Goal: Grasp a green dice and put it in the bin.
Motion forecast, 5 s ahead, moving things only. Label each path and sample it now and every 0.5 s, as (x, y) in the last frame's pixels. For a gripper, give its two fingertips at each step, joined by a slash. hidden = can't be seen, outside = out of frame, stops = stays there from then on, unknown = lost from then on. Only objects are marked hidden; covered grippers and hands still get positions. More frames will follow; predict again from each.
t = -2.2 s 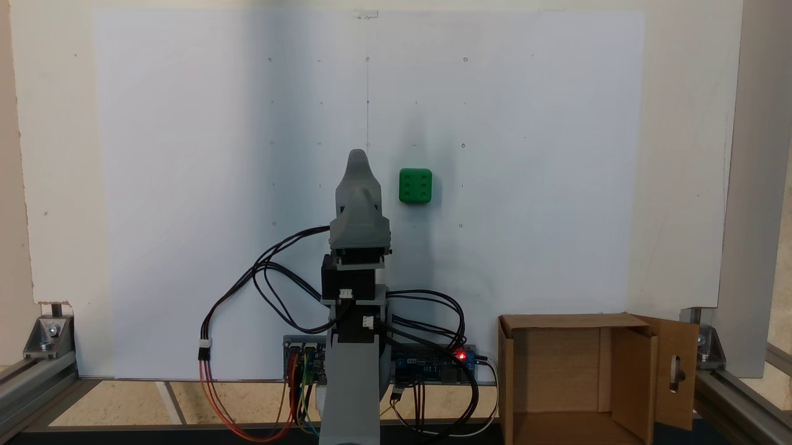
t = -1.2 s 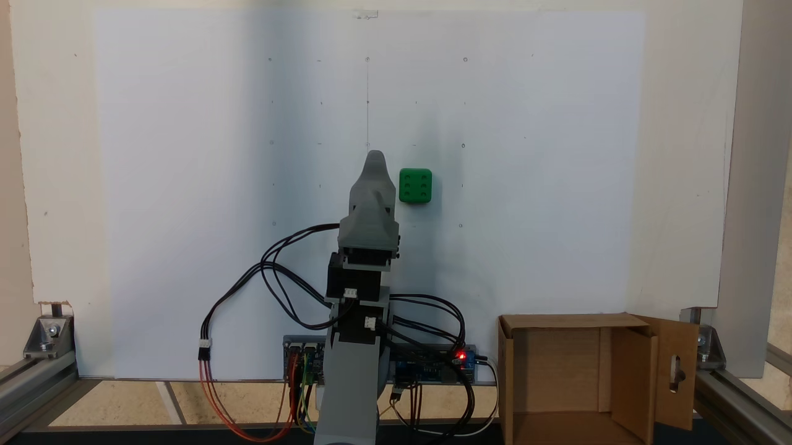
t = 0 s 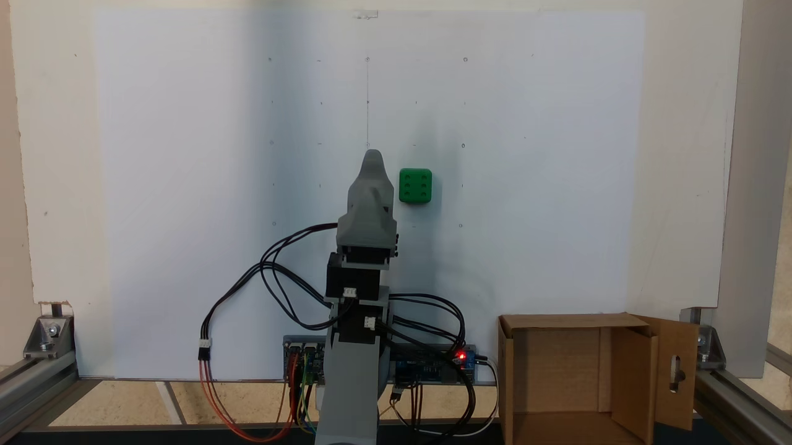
gray robot gripper: (374, 151)/(374, 155) (376, 120)/(379, 122) (395, 125)/(395, 130) (411, 166)/(411, 171) (415, 173)/(414, 199) (415, 163)/(414, 207) (416, 160)/(414, 210) (418, 158)/(415, 212) (422, 157)/(417, 212) stops

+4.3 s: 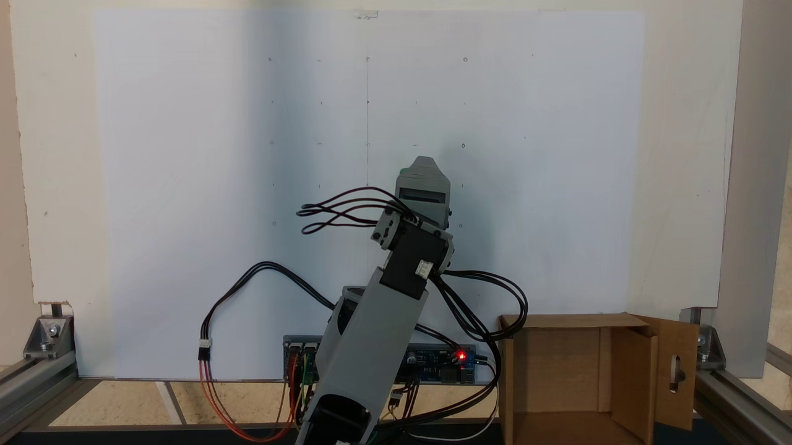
gray robot gripper: (424, 157)/(418, 211) (423, 154)/(418, 208) (421, 151)/(417, 205) (422, 145)/(418, 201) (422, 145)/(418, 201) (422, 167)/(418, 201) (426, 168)/(422, 202) (449, 180)/(440, 212) (509, 269)/(491, 289) (570, 359)/(543, 366) (653, 373)/(606, 379)

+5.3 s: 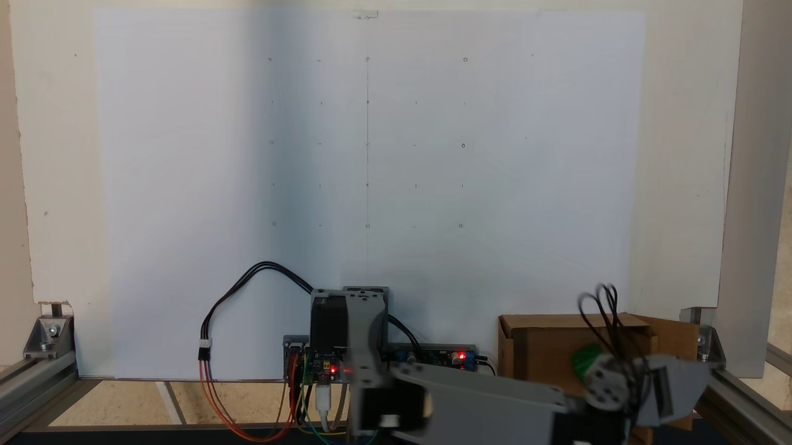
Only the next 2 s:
gray robot gripper: (707, 371)/(646, 377) (574, 115)/(567, 129) (339, 110)/(340, 116) (358, 133)/(361, 137) (374, 152)/(377, 153)

